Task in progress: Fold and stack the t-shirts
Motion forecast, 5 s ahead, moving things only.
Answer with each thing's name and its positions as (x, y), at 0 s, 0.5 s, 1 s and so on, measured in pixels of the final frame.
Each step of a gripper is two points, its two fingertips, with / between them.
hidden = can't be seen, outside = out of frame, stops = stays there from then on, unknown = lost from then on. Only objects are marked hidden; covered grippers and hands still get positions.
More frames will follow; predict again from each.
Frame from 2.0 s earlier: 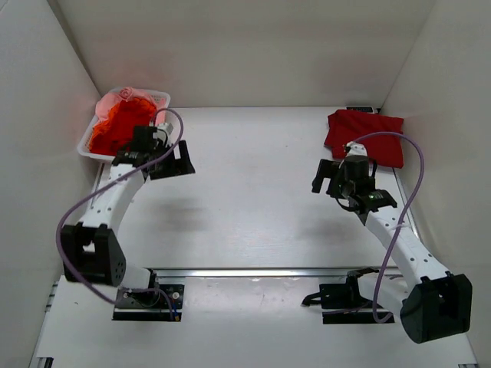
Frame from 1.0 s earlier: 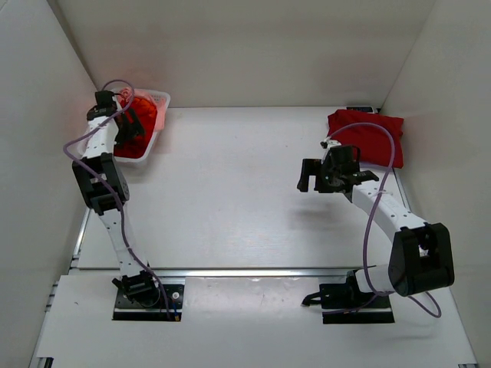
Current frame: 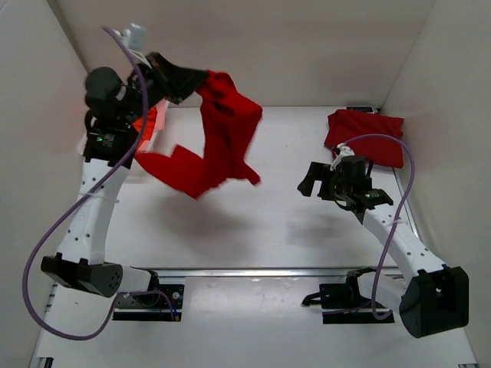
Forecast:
red t-shirt: (212, 146) (241, 204) (242, 205) (244, 204) (257, 154) (297, 129) (264, 157) (236, 179) (232, 182) (232, 182) (239, 174)
robot's left gripper: (206, 72)/(207, 72) (196, 191)/(212, 184) (202, 191)/(219, 186) (223, 174)/(223, 174) (218, 113)/(218, 113) (206, 106)/(206, 106) (208, 126)/(208, 126) (187, 169)/(201, 163) (184, 216)/(200, 211) (185, 217)/(185, 217) (183, 219)/(185, 218)
robot's right gripper: (299, 187)/(322, 189) (288, 199)/(310, 199) (281, 194)/(298, 197) (282, 183)/(282, 183) (332, 106)/(332, 106) (419, 70)/(419, 70) (321, 49)/(321, 49) (307, 121)/(324, 120) (289, 200)/(307, 197) (297, 197)/(297, 197) (333, 144)/(349, 147)

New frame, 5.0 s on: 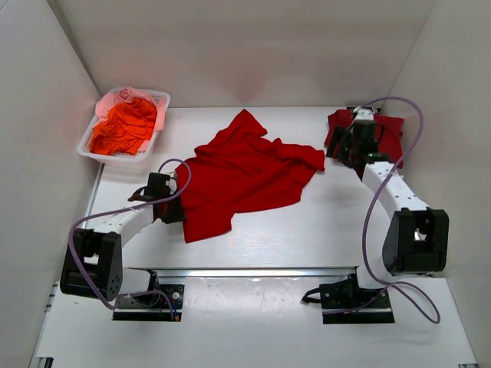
red t-shirt: (239, 174) (241, 174) (249, 159) (249, 149) (243, 149) (248, 157) (246, 159) (246, 159) (249, 156) (255, 159) (238, 181)
robot's left gripper: (183, 219)/(186, 218) (188, 219)/(203, 218) (211, 155)/(211, 155) (201, 133)/(201, 133) (185, 136)/(185, 136) (189, 157)/(189, 157) (192, 163)/(192, 163) (193, 164)/(193, 164) (183, 154)/(183, 154) (145, 101)/(145, 101) (179, 100)/(179, 100)
robot's right gripper: (329, 149)/(345, 151) (308, 188)/(321, 191) (301, 198)/(314, 203) (277, 179)/(286, 185) (300, 158)/(300, 158) (289, 172)/(301, 170) (283, 190)/(297, 190) (283, 184)/(284, 184) (305, 167)/(305, 167) (378, 145)/(378, 145) (333, 122)/(333, 122)

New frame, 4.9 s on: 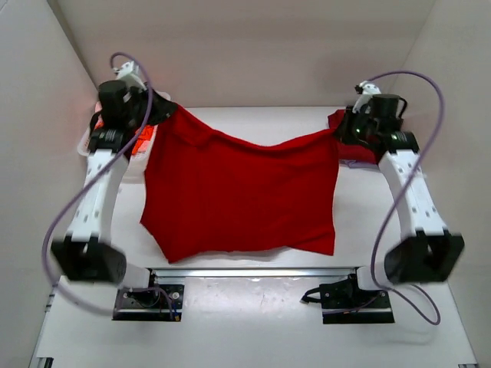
red t-shirt: (238, 192) (241, 128) (242, 154) (245, 191) stops
robot's left gripper: (174, 104)/(174, 104) (163, 76)/(163, 76) (184, 191)/(184, 191) (186, 218)/(186, 218) (184, 216)/(184, 216) (180, 205)/(180, 205) (180, 203)/(180, 203) (169, 198)/(185, 193) (176, 212)/(191, 206) (177, 219)/(191, 215) (186, 219)/(187, 219)
robot's right gripper: (334, 132)/(334, 132) (363, 75)/(363, 75) (328, 195)/(328, 195) (329, 221)/(329, 221) (328, 227)/(328, 227) (331, 225)/(331, 225) (331, 221)/(331, 221) (333, 211)/(349, 215) (323, 213)/(339, 216) (328, 220)/(333, 221) (327, 232)/(327, 232)

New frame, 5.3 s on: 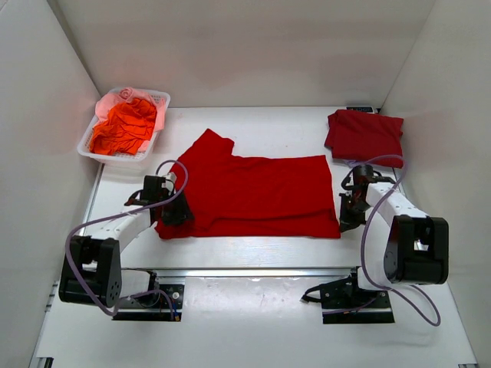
red t-shirt: (245, 194) (245, 194) (245, 194) (245, 194) (245, 194) (245, 194) (245, 194) (245, 195) (246, 202) (247, 207) (247, 209)
robot's left gripper: (181, 221)/(194, 217) (184, 165)/(199, 161) (189, 145)/(205, 142) (192, 132)/(209, 130) (193, 141)/(207, 140) (200, 146)/(200, 146) (198, 149)/(198, 149) (195, 150)/(195, 150) (184, 156)/(184, 156) (178, 187)/(178, 187) (175, 198)/(175, 198)
robot's right gripper: (339, 229)/(339, 229) (332, 195)/(337, 196) (320, 182)/(325, 183) (322, 179)/(327, 180) (326, 176)/(331, 178) (323, 164)/(334, 167) (317, 156)/(325, 158) (321, 155)/(321, 155) (324, 168)/(324, 168) (331, 190)/(331, 190) (331, 198)/(331, 198)

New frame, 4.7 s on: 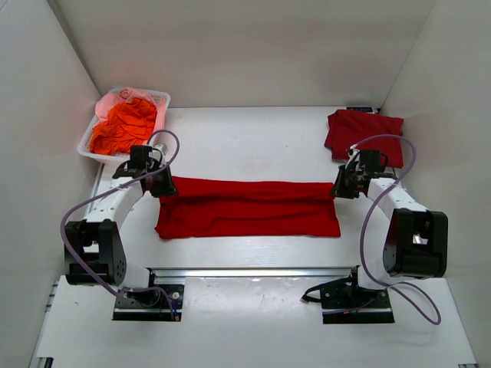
red t-shirt: (247, 209) (247, 209) (248, 208) (253, 197) (252, 187) (242, 186) (238, 188) (239, 188) (239, 188) (237, 193) (236, 183)
robot's left gripper: (176, 192)/(176, 192) (169, 200)/(177, 198) (188, 207)/(189, 207) (207, 190)/(208, 190) (234, 146)/(235, 146) (222, 139)/(226, 138) (224, 121)/(234, 118) (213, 215)/(226, 215) (212, 253)/(227, 252) (220, 259)/(220, 259) (210, 241)/(210, 241)
robot's right gripper: (331, 193)/(331, 193) (333, 200)/(336, 201) (326, 180)/(326, 180) (314, 201)/(314, 201) (280, 228)/(280, 228) (259, 243)/(259, 243) (258, 242)/(259, 242) (269, 230)/(279, 228) (272, 249)/(282, 248) (268, 262)/(268, 262) (266, 248)/(266, 248)

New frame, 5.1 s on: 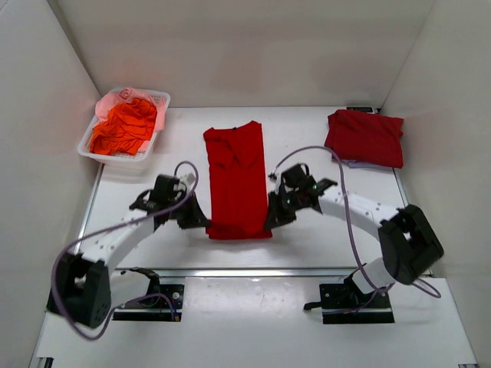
red t-shirt: (236, 181) (237, 174) (237, 174) (237, 176) (237, 179) (236, 187) (235, 192) (237, 179) (234, 174) (226, 173) (296, 148)
robot's left gripper: (209, 224)/(209, 224) (201, 190)/(213, 183) (203, 223)/(217, 216) (218, 217)/(220, 216) (208, 230)/(220, 222) (219, 231)/(219, 231) (213, 250)/(213, 250) (212, 161)/(216, 157) (209, 178)/(217, 166) (193, 170)/(200, 162) (197, 184)/(204, 174)
robot's right gripper: (265, 228)/(265, 228) (268, 174)/(284, 176) (265, 221)/(279, 224) (262, 221)/(262, 221) (262, 228)/(262, 228) (263, 229)/(263, 229) (264, 254)/(264, 254) (262, 163)/(266, 164) (262, 168)/(278, 173) (240, 175)/(240, 175) (300, 144)/(301, 144)

